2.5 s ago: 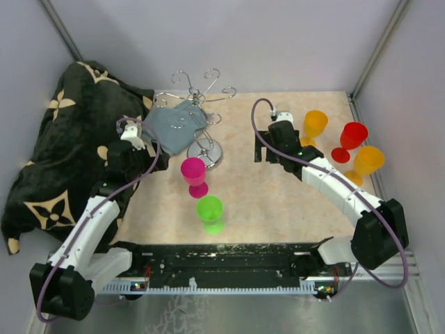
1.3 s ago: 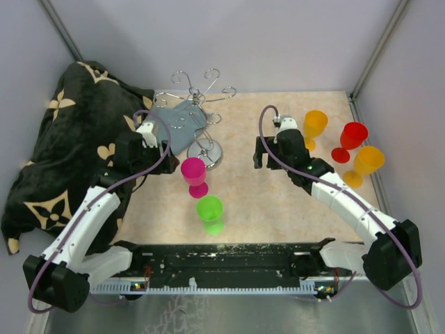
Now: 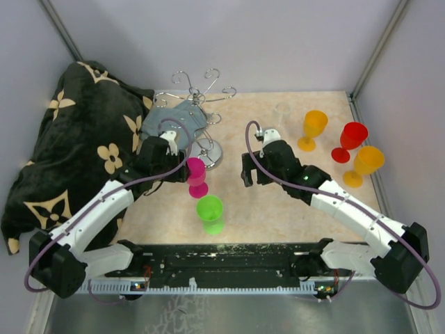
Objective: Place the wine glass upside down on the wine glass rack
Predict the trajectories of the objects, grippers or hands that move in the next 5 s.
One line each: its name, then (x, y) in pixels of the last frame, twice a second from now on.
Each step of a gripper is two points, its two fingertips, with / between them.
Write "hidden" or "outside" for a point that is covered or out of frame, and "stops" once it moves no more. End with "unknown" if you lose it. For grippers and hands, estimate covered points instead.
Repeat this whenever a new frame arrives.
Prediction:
pink wine glass: (195, 175) (195, 181) (192, 178) (196, 167) (205, 161) (212, 131) (195, 83) (187, 87) (176, 89) (161, 79) (149, 71)
robot's left gripper: (178, 172)/(190, 173) (185, 172)/(185, 172) (175, 170)/(175, 170) (180, 159)/(180, 159) (188, 151)/(188, 151) (191, 119)/(191, 119) (175, 72)/(175, 72) (172, 75)/(172, 75) (167, 77)/(167, 77) (154, 67)/(154, 67) (142, 58)/(142, 58)
robot's right gripper: (242, 175)/(265, 168) (244, 177)/(267, 171) (244, 177)/(267, 171) (246, 174)/(270, 170) (253, 170)/(277, 168) (255, 169)/(279, 167) (257, 169)/(281, 167) (253, 143)/(277, 141) (241, 109)/(254, 106) (238, 93)/(232, 85) (223, 88)/(207, 80)

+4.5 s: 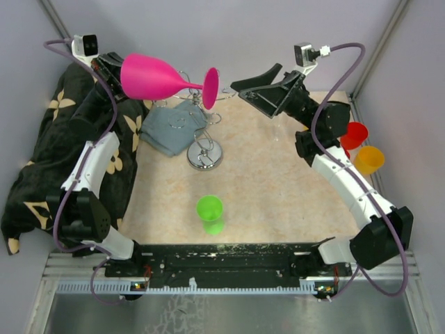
pink wine glass: (160, 79) (149, 70) (146, 67) (148, 67) (151, 69) (168, 58) (210, 41) (242, 43) (241, 43) (229, 48) (215, 56)
robot's left gripper: (153, 66)/(153, 66) (142, 57)/(142, 57) (141, 56)/(141, 56) (143, 57)/(143, 57) (144, 57)/(143, 57) (153, 61)/(137, 62) (154, 76)/(144, 78) (158, 84)/(152, 87) (159, 85)/(154, 87) stops
robot's right gripper: (239, 91)/(231, 83) (222, 88)/(206, 80) (206, 82)/(189, 74) (190, 78)/(181, 75) (183, 80)/(183, 80) (193, 80)/(192, 80) (218, 62)/(218, 62) (231, 56)/(232, 56) (232, 48)/(233, 48) (220, 53)/(220, 54) (209, 59)/(210, 59)

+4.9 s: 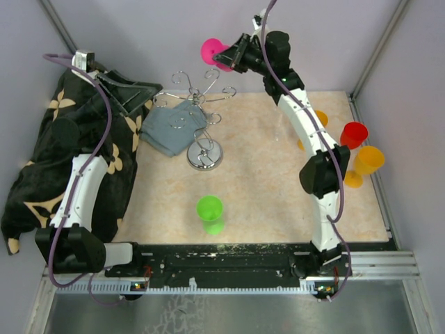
pink wine glass: (218, 55) (207, 59) (204, 65) (202, 70) (203, 74) (205, 75) (207, 77) (208, 79) (209, 80) (211, 81) (221, 76)
robot's right gripper: (212, 58)/(213, 59) (202, 63)/(202, 64) (197, 67)/(198, 67) (197, 75)/(197, 75) (198, 77)/(198, 77) (199, 77)/(199, 77) (200, 78)/(200, 78) (203, 81)/(203, 81) (204, 80)/(205, 80) (206, 81)/(206, 82) (214, 79)/(215, 79)

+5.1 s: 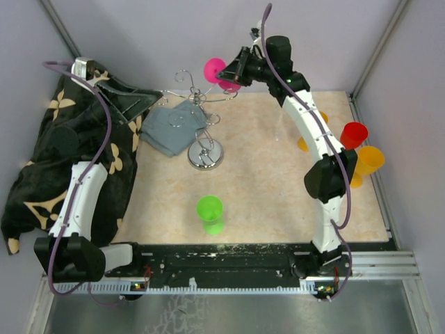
pink wine glass: (223, 75) (221, 74) (220, 88) (218, 92) (217, 90) (215, 89) (216, 91) (217, 93) stops
robot's left gripper: (160, 92)/(156, 96) (160, 93)/(156, 96) (161, 93)/(156, 96) (161, 93)/(156, 96) (161, 94)/(157, 97) (165, 108)/(165, 109) (175, 156)/(180, 156) (183, 186)/(191, 187) (193, 203)/(202, 205) (196, 203)/(203, 205) (199, 205)/(200, 205)
robot's right gripper: (216, 77)/(216, 77) (214, 75)/(215, 75) (210, 74)/(213, 76) (209, 73)/(214, 75) (215, 70)/(219, 72) (226, 77)/(231, 78) (238, 86)/(244, 87) (240, 93)/(246, 94) (240, 96)/(246, 97) (243, 95)/(249, 96) (244, 97)/(250, 98)

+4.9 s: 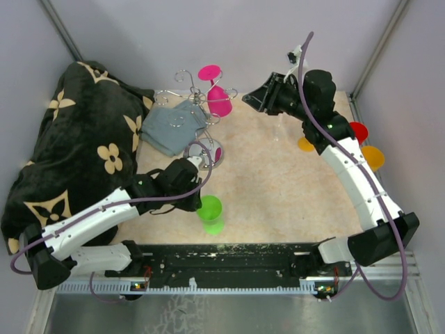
green wine glass: (211, 213) (214, 211) (219, 196) (226, 171) (224, 131) (208, 110) (194, 105) (183, 97) (177, 91) stops
robot's left gripper: (198, 205)/(201, 206) (200, 202)/(200, 202) (201, 188)/(201, 188) (204, 161)/(204, 161) (199, 119)/(199, 119) (188, 100)/(188, 100) (177, 96)/(177, 96) (172, 89)/(172, 89) (167, 85)/(167, 85) stops
robot's right gripper: (244, 97)/(250, 98) (245, 98)/(252, 99) (248, 99)/(255, 99) (253, 101)/(260, 102) (276, 110)/(283, 111) (274, 110)/(280, 111) (256, 98)/(258, 97) (253, 89)/(248, 87) (251, 91)/(243, 88) (236, 93)/(227, 90) (229, 95)/(220, 92)

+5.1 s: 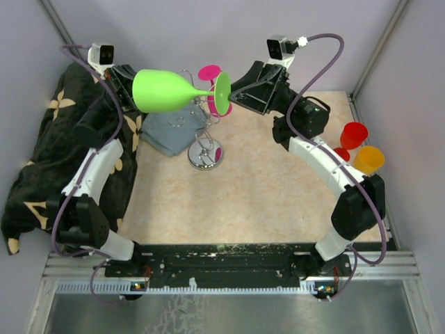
green wine glass: (174, 91) (172, 91) (176, 90) (188, 83) (214, 64) (233, 66) (239, 61) (236, 74) (233, 86) (231, 88) (228, 93)
robot's left gripper: (164, 84)/(164, 84) (164, 85)/(164, 85) (165, 84)/(165, 84) (165, 85)/(155, 86) (154, 91)/(146, 94) (155, 97)/(149, 100) (156, 100)/(151, 103) (157, 102)/(152, 105) stops
robot's right gripper: (228, 95)/(219, 92) (223, 96)/(218, 94) (218, 100)/(217, 100) (226, 98)/(225, 98) (238, 80)/(238, 80) (239, 72)/(239, 72) (238, 61)/(239, 62) (235, 73)/(235, 73) (231, 84)/(231, 84) (230, 87)/(231, 88) (227, 90)/(227, 91)

